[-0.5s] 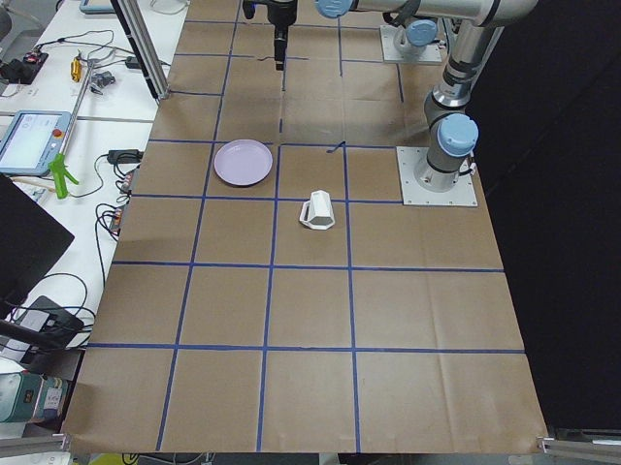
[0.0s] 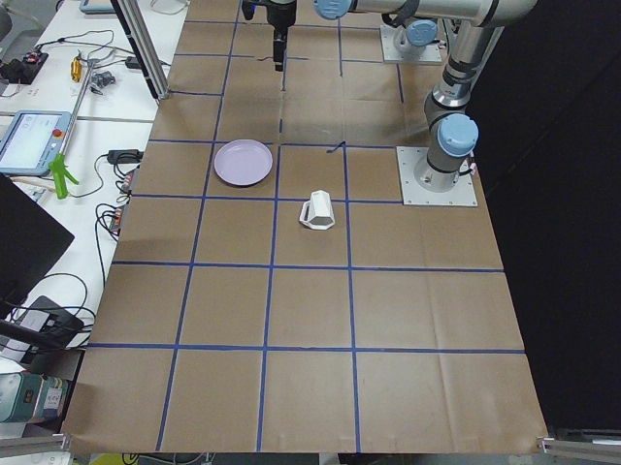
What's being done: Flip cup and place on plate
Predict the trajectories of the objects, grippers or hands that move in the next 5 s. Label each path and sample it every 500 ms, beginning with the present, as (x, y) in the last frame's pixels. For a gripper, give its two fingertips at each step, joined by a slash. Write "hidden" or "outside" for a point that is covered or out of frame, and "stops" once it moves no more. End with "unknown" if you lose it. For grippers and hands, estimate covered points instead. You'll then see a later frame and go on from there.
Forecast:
white faceted cup: (317, 210) (317, 210) (317, 210) (317, 210) hidden (317, 210) (317, 210) (316, 209) (313, 204) (299, 191) (278, 174)
black robot gripper: (278, 71)/(279, 67) (287, 115)/(288, 110) (297, 159)/(297, 154) (314, 211)/(314, 205) (319, 224)/(319, 226) (321, 210)/(321, 221) (321, 201)/(321, 213) (318, 201)/(318, 211) (316, 195)/(316, 203) (301, 182)/(302, 187) (276, 164)/(277, 164)

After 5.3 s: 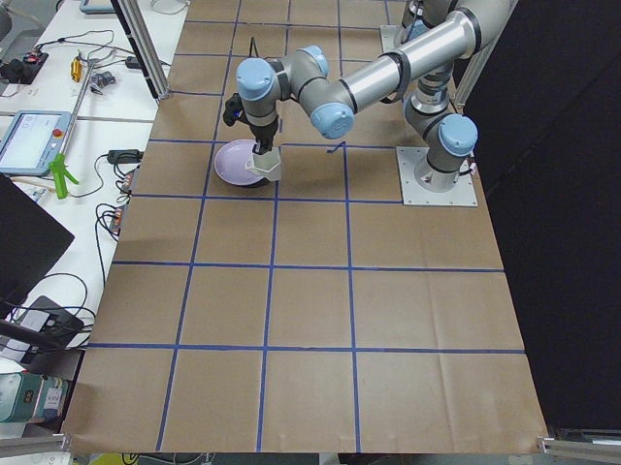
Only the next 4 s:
white faceted cup: (265, 164) (259, 160) (254, 157) (249, 154) stops
black robot gripper: (261, 154)/(263, 151) (259, 150)/(259, 146) (256, 145)/(255, 142) (254, 141)/(251, 137) (253, 140)/(246, 134) (250, 133)/(245, 126) (259, 114)/(255, 108) (273, 92)/(270, 86) (288, 70)/(285, 64)

